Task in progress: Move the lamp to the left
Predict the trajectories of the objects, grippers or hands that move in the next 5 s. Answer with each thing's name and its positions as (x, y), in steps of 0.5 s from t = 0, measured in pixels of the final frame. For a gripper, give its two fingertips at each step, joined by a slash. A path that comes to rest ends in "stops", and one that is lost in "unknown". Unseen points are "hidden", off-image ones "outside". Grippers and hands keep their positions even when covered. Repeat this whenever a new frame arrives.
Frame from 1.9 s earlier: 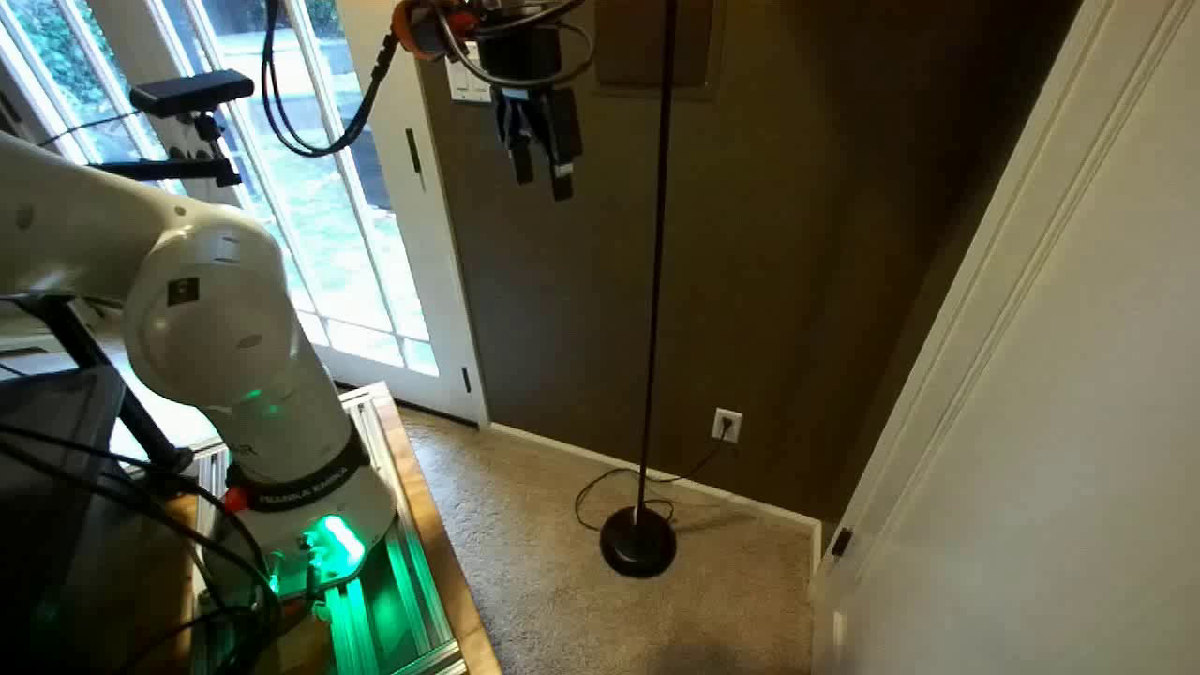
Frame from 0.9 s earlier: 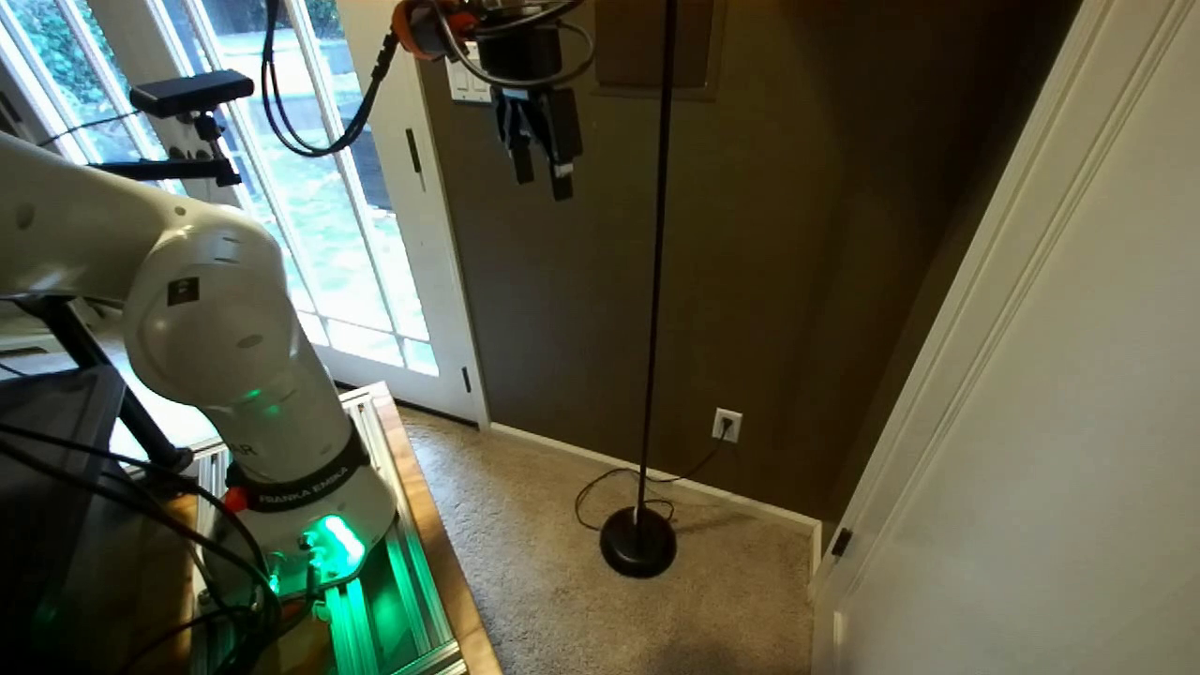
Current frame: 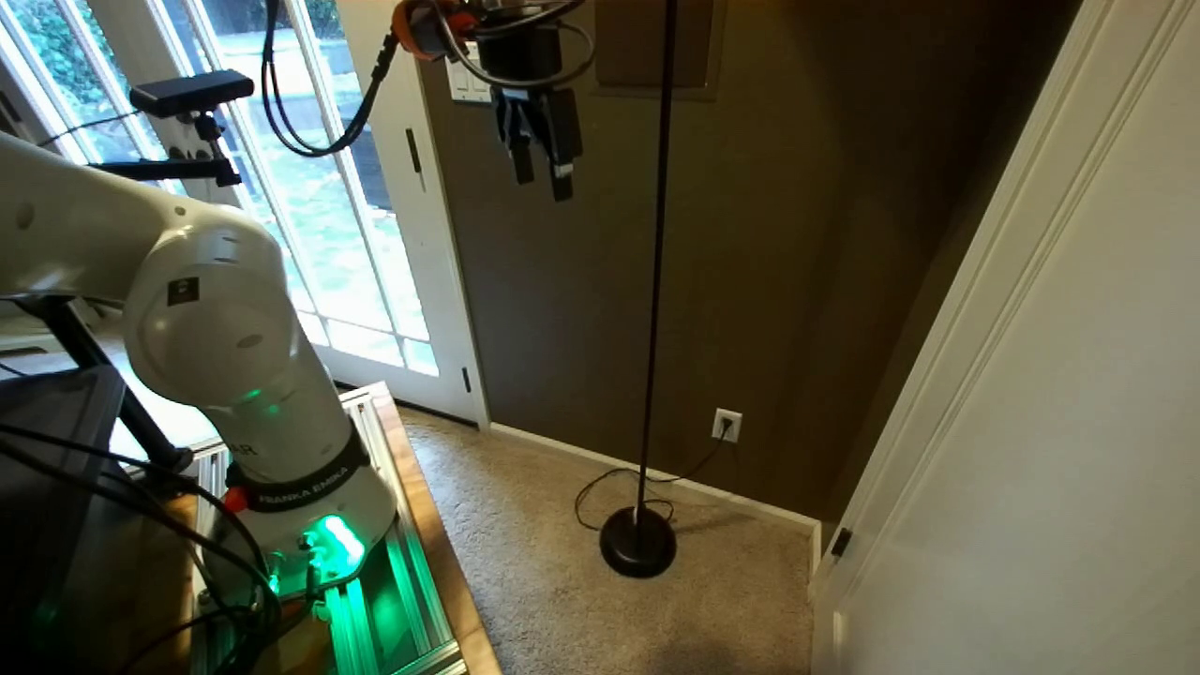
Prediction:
gripper: (564, 197)/(530, 183) (591, 182)/(548, 168) (646, 161)/(588, 156) (664, 115)/(602, 117) (677, 72)/(617, 78) (678, 72)/(618, 77) (684, 69)/(624, 70) (690, 64)/(631, 65) (695, 58)/(641, 65) (683, 60)/(660, 63) (672, 63)/(648, 65)

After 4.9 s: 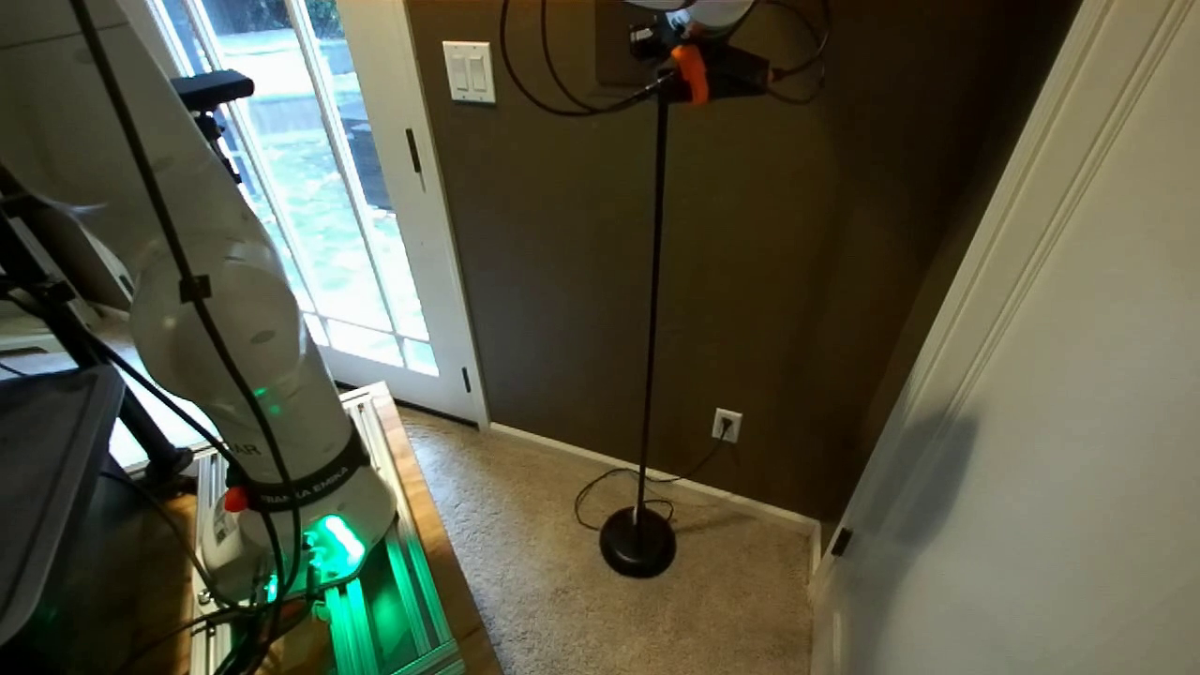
black floor lamp: (654, 319) (652, 319) (650, 319) (648, 319) (647, 319) (647, 317) (637, 313) (622, 308) (605, 302) (585, 298) (570, 295)
gripper: (671, 63)/(652, 65) (671, 60)/(638, 62) (661, 60)/(650, 61) (662, 60)/(650, 61) (657, 58)/(646, 59) (657, 55)/(646, 55) (649, 40)/(637, 41) (618, 26)/(607, 27) (594, 20)/(583, 21) (562, 22)/(552, 23) (545, 30)/(535, 31)

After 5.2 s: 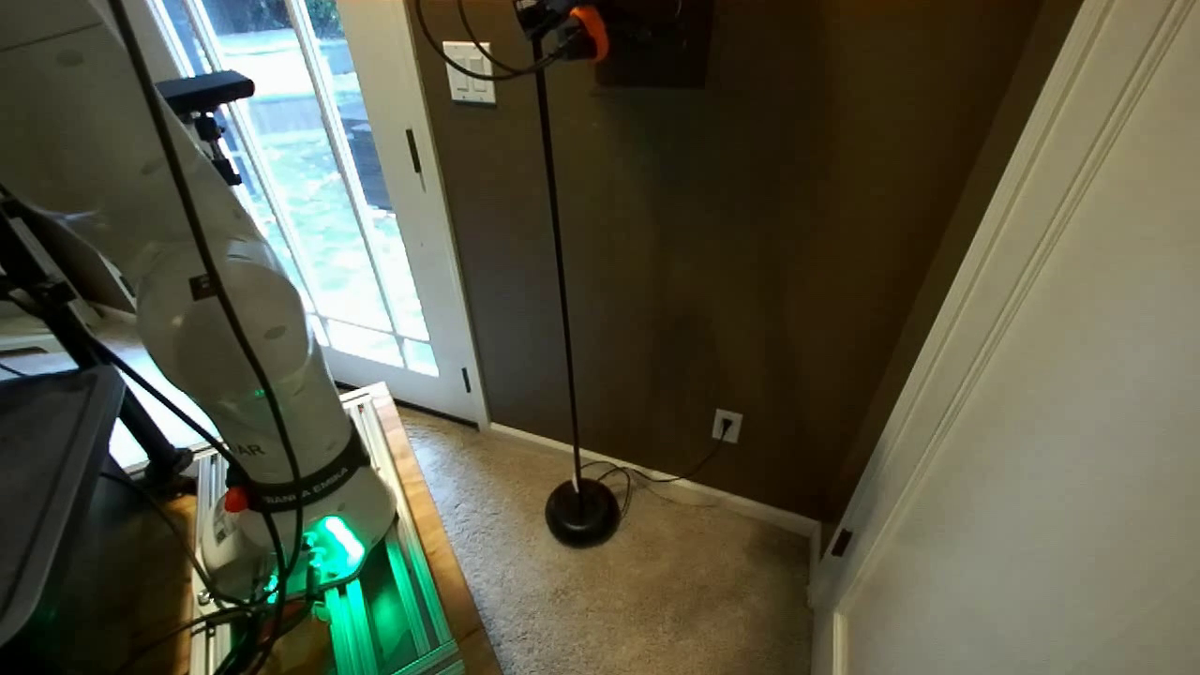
black floor lamp: (564, 294) (548, 295) (537, 292) (529, 289) stops
gripper: (538, 34)/(528, 35) (514, 41)/(504, 42) (500, 39)/(491, 41) (490, 41)/(481, 42) (490, 46)/(481, 47) (483, 48)/(475, 49) (478, 46)/(470, 48) (478, 46)/(470, 47) (481, 48)/(474, 49) (490, 18)/(468, 25) (544, 25)/(502, 34)

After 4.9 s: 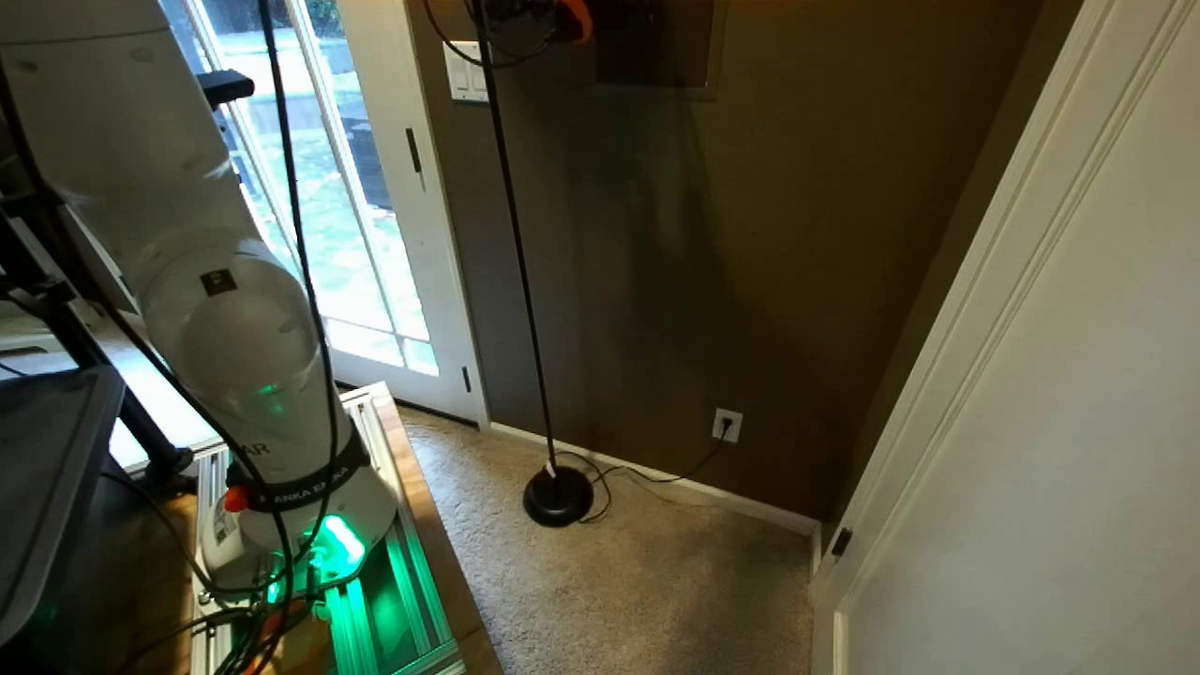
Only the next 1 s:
gripper: (535, 20)/(494, 29) (587, 51)/(538, 57) (614, 85)/(554, 92)

